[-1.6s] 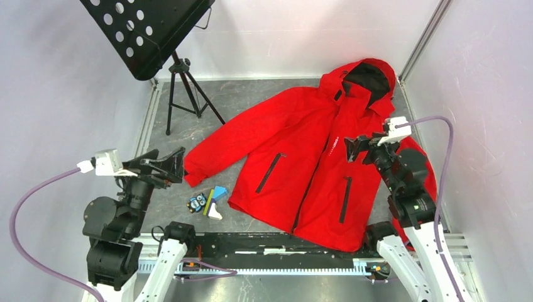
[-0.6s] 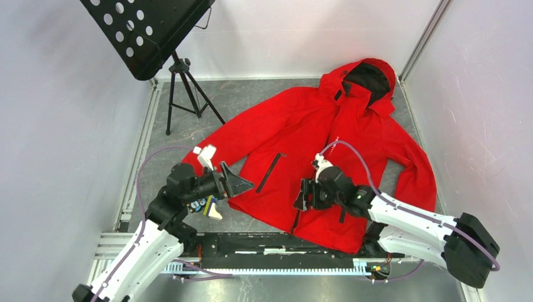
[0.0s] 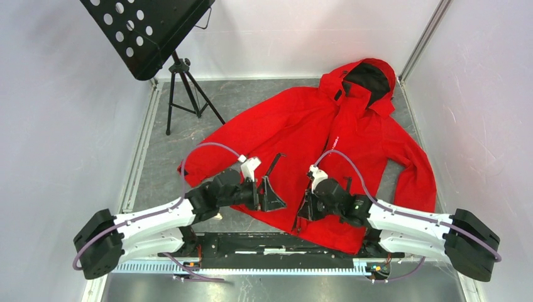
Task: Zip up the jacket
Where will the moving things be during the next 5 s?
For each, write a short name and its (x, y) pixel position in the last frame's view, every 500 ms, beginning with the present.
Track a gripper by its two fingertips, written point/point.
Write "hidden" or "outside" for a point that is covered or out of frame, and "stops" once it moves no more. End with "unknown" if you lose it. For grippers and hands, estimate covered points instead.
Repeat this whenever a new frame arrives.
robot's left gripper: (272, 203)/(286, 204) (293, 218)/(297, 219) (299, 220)/(301, 220) (296, 216)/(301, 217) (294, 219)/(297, 220) (293, 220)/(297, 221) (296, 220)/(296, 220) stops
robot's right gripper: (299, 213)/(299, 213) (295, 212)/(295, 212) (293, 210)/(293, 210) (293, 211)/(293, 211) (293, 210)/(293, 210) (292, 210)/(292, 210) (292, 210)/(299, 206) (298, 216)/(300, 214) (299, 218)/(304, 212) (298, 222)/(306, 209) (295, 224)/(299, 214)

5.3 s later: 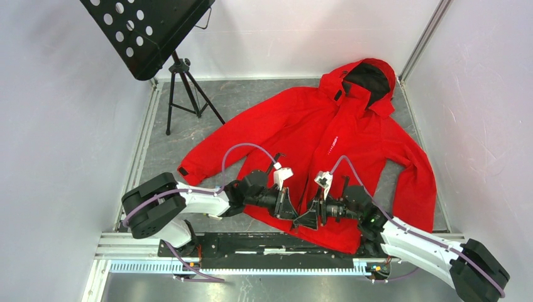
robot's left gripper: (300, 218)/(300, 218) (299, 218)/(299, 218) (299, 217)/(299, 217) (298, 216)/(298, 216) (298, 215)/(298, 215) (297, 214)/(297, 214) (292, 209)/(303, 213) (285, 209)/(299, 216) (286, 212)/(298, 218) (287, 211)/(293, 214) (282, 201)/(282, 201)
robot's right gripper: (294, 221)/(297, 213) (295, 222)/(297, 215) (295, 223)/(296, 217) (294, 224)/(296, 216) (295, 222)/(296, 217) (296, 219)/(296, 219) (302, 220)/(302, 220) (309, 216)/(309, 216) stops

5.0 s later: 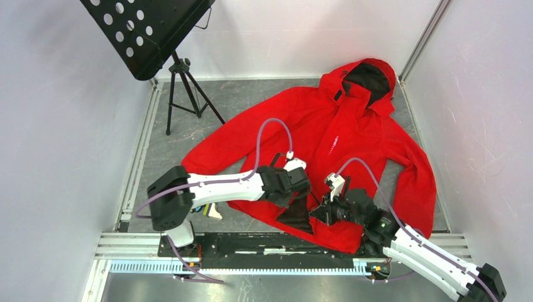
robot's left gripper: (280, 199)/(280, 199) (276, 191)/(282, 194) (281, 211)/(293, 218) (280, 213)/(294, 223) (282, 213)/(291, 219) (284, 212)/(286, 213) (285, 203)/(285, 203) (294, 196)/(294, 196) (296, 194)/(296, 194) stops
robot's right gripper: (311, 213)/(311, 213) (311, 212)/(311, 212) (311, 212)/(311, 212) (312, 212)/(312, 212) (312, 212)/(312, 212) (312, 212)/(312, 212) (307, 214)/(307, 214) (300, 207)/(300, 207) (298, 203)/(298, 203) stops

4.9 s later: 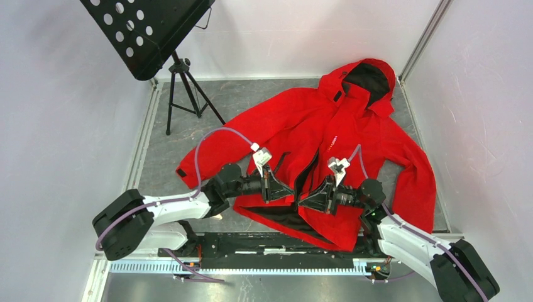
robot's left gripper: (294, 191)/(294, 191) (295, 190)/(295, 190) (295, 190)/(295, 190) (294, 190)/(295, 191) (295, 189)/(295, 189) (295, 189)/(295, 189) (292, 191)/(294, 193) (291, 194)/(293, 197) (276, 193)/(285, 197) (280, 199)/(290, 201) (289, 193)/(295, 195)
robot's right gripper: (298, 202)/(298, 202) (298, 201)/(298, 201) (298, 198)/(298, 198) (298, 198)/(298, 198) (298, 195)/(298, 195) stops

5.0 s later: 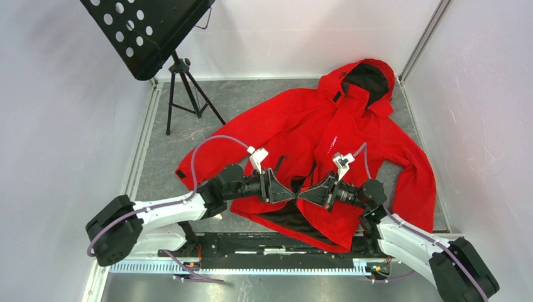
robot's left gripper: (289, 193)/(295, 195) (294, 196)/(294, 196) (293, 203)/(293, 203) (292, 214)/(292, 214) stops
robot's right gripper: (298, 193)/(298, 193) (298, 193)/(298, 193) (298, 198)/(298, 198) (301, 210)/(302, 208) (306, 202)/(315, 193) (290, 226)/(294, 205) (291, 237)/(288, 222) (288, 228)/(287, 222) (287, 226)/(286, 222) (286, 224)/(285, 221) (285, 221)/(285, 221)

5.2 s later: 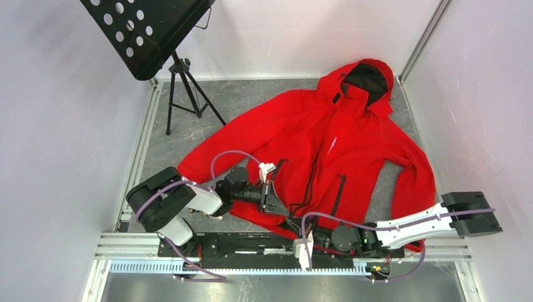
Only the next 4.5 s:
robot's left gripper: (289, 215)/(289, 215) (287, 213)/(287, 213) (282, 218)/(282, 218) (279, 218)/(285, 219) (282, 218)/(288, 219) (288, 218)/(288, 218) (280, 219)/(281, 220) (271, 214)/(279, 215) (278, 217)/(283, 217) (288, 226)/(288, 226)
robot's right gripper: (286, 218)/(286, 218) (287, 202)/(287, 202) (286, 206)/(286, 206) (287, 210)/(287, 210) (286, 206)/(286, 206) stops

